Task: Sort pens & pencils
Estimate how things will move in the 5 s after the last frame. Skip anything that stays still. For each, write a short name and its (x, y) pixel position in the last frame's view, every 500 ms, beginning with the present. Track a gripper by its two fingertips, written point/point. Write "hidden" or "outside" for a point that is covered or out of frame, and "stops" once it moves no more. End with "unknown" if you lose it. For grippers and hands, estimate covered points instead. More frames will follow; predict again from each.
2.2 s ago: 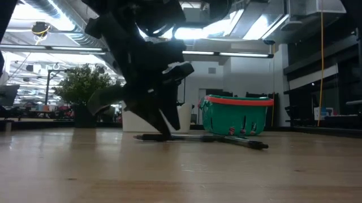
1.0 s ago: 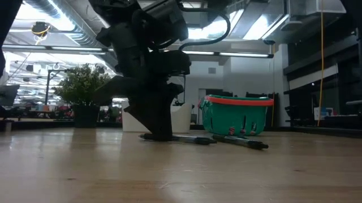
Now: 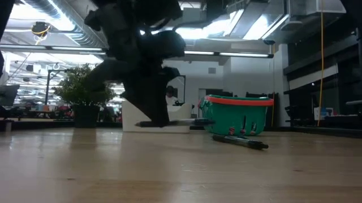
black pen with clear barrel: (175, 123) (169, 89) (160, 86) hidden hidden hidden hidden hidden hidden hidden hidden
robot's left gripper: (164, 124)/(163, 124) (160, 90)/(160, 90) (154, 87)/(154, 87) (155, 92)/(155, 92) (154, 115)/(154, 115) (157, 114)/(157, 115) (158, 102)/(158, 104) (174, 88)/(168, 91) (194, 118)/(188, 123) (226, 118)/(218, 124) (230, 127)/(223, 132)

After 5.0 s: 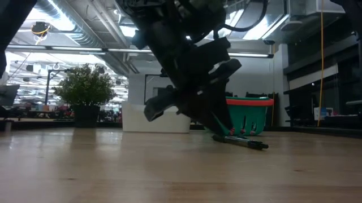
black pen with clear barrel: (240, 142) (240, 142) (246, 141) (248, 140) (246, 142) (247, 142) (247, 142) stops
dark retractable pen: (236, 138) (236, 138) (242, 138) (251, 138) stops
robot's left gripper: (230, 127)/(222, 133) (231, 126)/(224, 132) (232, 137)/(225, 142) (236, 135)/(230, 139) (230, 138)/(228, 140) (228, 139)/(227, 139) (228, 142)/(225, 143) (225, 152)/(219, 155) (223, 155)/(221, 156) (224, 153)/(223, 154) (226, 142)/(225, 143)

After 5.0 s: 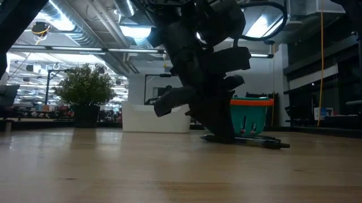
black pen with clear barrel: (245, 142) (234, 139) (223, 130) (206, 107) (184, 80) (161, 82) (159, 105) hidden hidden hidden hidden
robot's left gripper: (226, 143)/(225, 144) (224, 141)/(223, 142) (217, 120)/(216, 121) (198, 108)/(197, 108) (178, 79)/(177, 80) (157, 82)/(157, 82) (158, 98)/(158, 98) (155, 116)/(155, 116) (158, 117)/(157, 118) (156, 102)/(154, 103) (184, 85)/(178, 89)
robot's right gripper: (198, 15)/(200, 15) (198, 15)/(201, 15) (199, 16)/(201, 15) (200, 17)/(203, 16) (205, 21)/(207, 20) (205, 21)/(207, 20) (204, 20)/(207, 20) (203, 20)/(206, 20) (203, 20)/(206, 20) (205, 22)/(207, 21) (206, 23)/(209, 23)

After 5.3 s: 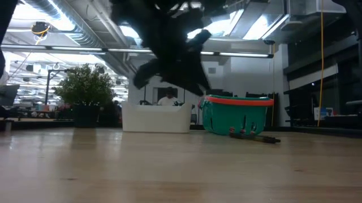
dark retractable pen: (254, 138) (254, 138) (254, 138) (254, 138) (254, 138) (261, 138) (261, 138) (256, 137) (237, 136) (227, 136) (226, 136)
robot's left gripper: (207, 89)/(201, 95) (237, 117)/(231, 123) (243, 118)/(237, 123) (251, 113)/(246, 118) (259, 131)/(253, 137) (259, 128)/(253, 133) (256, 127)/(250, 131) (255, 140)/(250, 144) (250, 150)/(250, 151) (252, 154)/(252, 154) (243, 140)/(241, 142)
robot's right gripper: (206, 14)/(209, 13) (207, 4)/(209, 4) (205, 2)/(207, 2) outside/(206, 0) outside (202, 0)/(205, 0) outside outside outside outside outside

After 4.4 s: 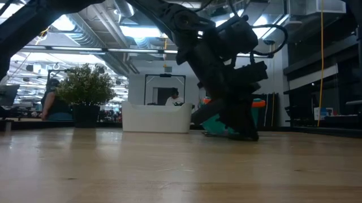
dark retractable pen: (227, 136) (228, 136) (220, 136) (215, 136) (215, 136) (213, 136) (212, 136) (208, 126) (196, 98) (168, 83) (153, 89)
robot's left gripper: (252, 153)/(252, 153) (249, 147)/(248, 148) (228, 124)/(224, 127) (207, 128)/(203, 130) (219, 126)/(214, 128) (215, 137)/(210, 139) (214, 139)/(210, 141) (213, 140)/(212, 141) (202, 113)/(201, 114) (167, 79)/(166, 80) (154, 92)/(154, 92)

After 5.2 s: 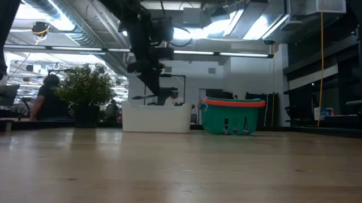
robot's left gripper: (158, 95)/(158, 95) (160, 115)/(159, 115) (164, 116)/(163, 116) (168, 74)/(167, 74) outside outside outside (76, 9)/(71, 2) (73, 11)/(67, 5) (73, 20)/(67, 14) (81, 29)/(77, 24)
robot's right gripper: outside outside outside outside outside outside outside outside outside (304, 7)/(305, 10) (312, 19)/(311, 23)

